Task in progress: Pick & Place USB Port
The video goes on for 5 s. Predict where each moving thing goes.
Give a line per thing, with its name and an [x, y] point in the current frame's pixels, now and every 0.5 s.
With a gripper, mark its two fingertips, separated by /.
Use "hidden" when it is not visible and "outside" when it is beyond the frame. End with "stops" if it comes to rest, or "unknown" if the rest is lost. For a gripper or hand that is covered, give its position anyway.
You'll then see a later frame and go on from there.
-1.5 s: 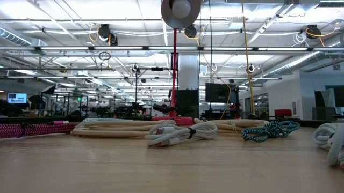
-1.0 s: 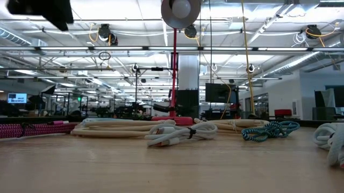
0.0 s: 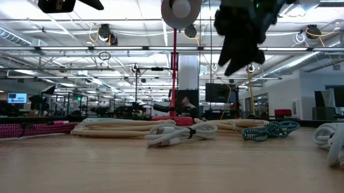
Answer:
small beige coiled cable: [232, 127] [223, 113] [215, 99] [209, 88] hidden hidden hidden hidden hidden hidden hidden
robot's left gripper: [105, 8]/outside [97, 2]/outside outside outside [99, 2]/outside [101, 4]/outside [93, 8]/outside [93, 9]/outside [96, 10]/[100, 0] [114, 7]/outside [132, 21]/[137, 13]
robot's right gripper: [219, 65]/[225, 75] [210, 107]/[218, 114] [205, 131]/[210, 135] [201, 45]/[202, 47] outside outside outside outside outside outside outside

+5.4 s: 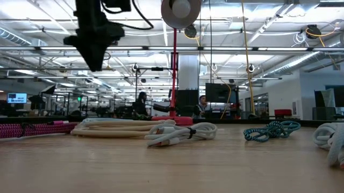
pink braided cable: [35, 130] [35, 130] [35, 130] [35, 130] [35, 130] [34, 130] [40, 108] [56, 11] hidden hidden hidden
robot's left gripper: [90, 70]/[95, 70] [95, 87]/[105, 85] [87, 102]/[103, 103] [48, 93]/[67, 94] [11, 105]/[39, 103] outside/[23, 139] [38, 128]/[40, 128] [68, 28]/[69, 26] outside outside outside

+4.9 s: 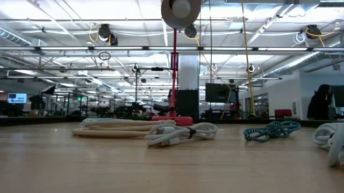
light blue cable: [106, 122] [106, 122] [106, 122] [106, 122] [107, 122] [108, 122] [107, 85] [106, 48] [104, 10] [113, 6] [121, 2]
large beige coiled cable: [123, 129] [123, 129] [123, 129] [123, 129] [123, 129] [123, 129] [117, 131] [111, 133] [104, 135] stops
robot's left gripper: outside outside [85, 33]/[89, 30] [79, 102]/[89, 101] [79, 115]/[100, 113] [87, 130]/[107, 129] [98, 106]/[101, 105] [126, 37]/[128, 35] [108, 21]/[110, 18] [115, 3]/outside [125, 10]/[127, 7]

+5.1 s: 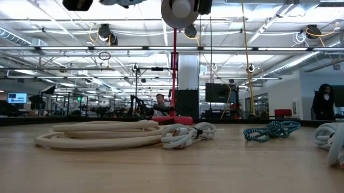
robot's left gripper: [130, 5]/[132, 2] [134, 1]/outside outside outside outside outside outside outside outside outside outside

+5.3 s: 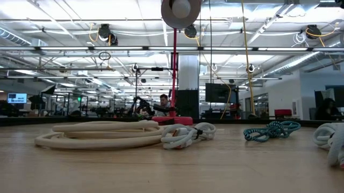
teal and black braided cable: [272, 131] [272, 131] [272, 131] [272, 131] [272, 131] [272, 131] [272, 131] [272, 131] [272, 131] [265, 101] [256, 63]
robot's left gripper: outside outside outside outside outside outside outside outside [149, 36]/[167, 15] [166, 24]/outside [169, 16]/outside
robot's right gripper: outside outside outside outside outside outside [289, 37]/[293, 51] [264, 42]/[264, 53] [295, 76]/[282, 84] [280, 105]/[265, 107] [275, 129]/[272, 129]

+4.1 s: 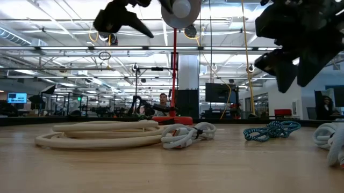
teal and black braided cable: [272, 131] [263, 93] [254, 56] [245, 18] hidden hidden hidden hidden hidden hidden hidden
robot's left gripper: [155, 36]/[173, 13] [166, 22]/outside [170, 16]/outside [144, 42]/[158, 31] outside outside outside outside outside outside outside
robot's right gripper: [292, 82]/[277, 89] [280, 113]/[265, 114] [271, 126]/[270, 126] [233, 18]/[233, 18] outside outside outside outside outside outside outside

